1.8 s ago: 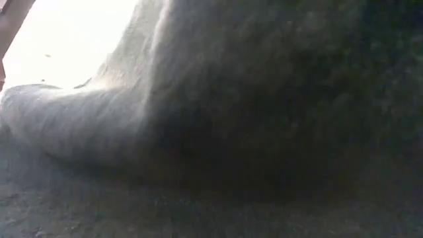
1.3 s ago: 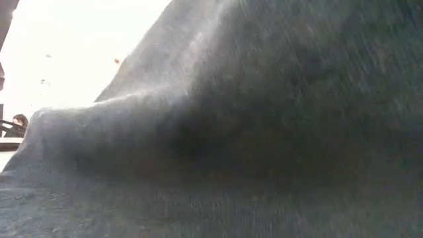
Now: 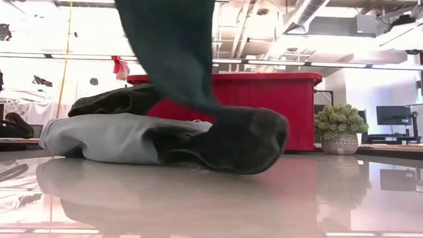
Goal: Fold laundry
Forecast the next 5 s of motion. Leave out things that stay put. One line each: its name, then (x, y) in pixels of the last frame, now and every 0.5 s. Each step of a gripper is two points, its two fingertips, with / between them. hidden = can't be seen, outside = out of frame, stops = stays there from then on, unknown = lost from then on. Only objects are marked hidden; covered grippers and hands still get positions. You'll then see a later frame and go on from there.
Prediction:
dark blue jeans: (185, 76) (169, 76) (109, 93) hidden (99, 96) (79, 83) (83, 85) (79, 86) (208, 83) (350, 29) (329, 37)

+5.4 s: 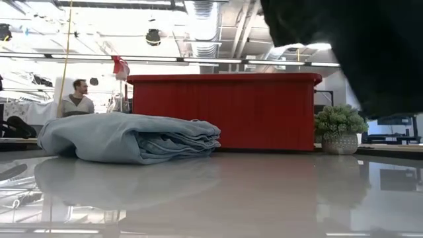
dark blue jeans: (367, 46) (357, 52) (354, 54) (354, 56) (353, 60) (351, 65) (299, 62) (240, 57) (133, 23) (191, 48) (173, 50)

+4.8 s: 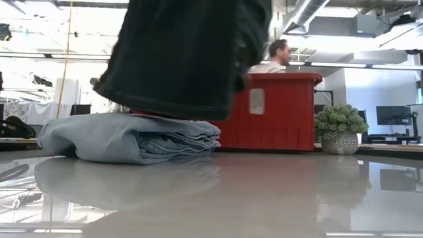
dark blue jeans: (185, 53) (159, 48) (174, 56) (172, 63) (193, 63) (229, 75) (257, 71) (238, 61) (196, 57) (169, 55) (151, 50)

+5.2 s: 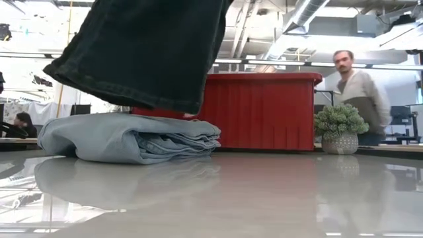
dark blue jeans: (142, 48) (149, 52) (148, 52) (171, 57) (217, 61) (245, 69) (282, 86) (276, 102) (272, 106) (261, 106) (254, 106)
robot's left gripper: outside outside outside outside outside outside outside outside (241, 6)/(241, 6) outside outside

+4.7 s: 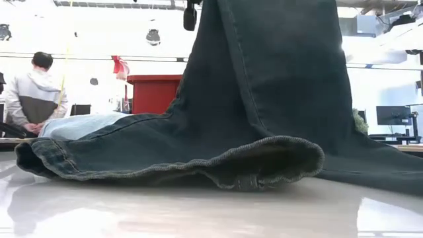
dark blue jeans: (254, 106) (254, 106) (254, 106) (244, 102) (226, 97) (209, 91) (171, 86) (149, 76) (149, 76) (145, 76) (127, 78)
robot's right gripper: outside outside (260, 5)/(255, 18) outside outside outside/(340, 13) outside outside outside outside outside

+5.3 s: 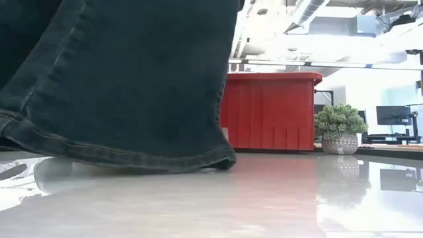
dark blue jeans: (116, 79) (114, 83) (182, 79) (238, 73) (271, 66) (271, 81) (243, 84) (215, 87) (199, 89) stops

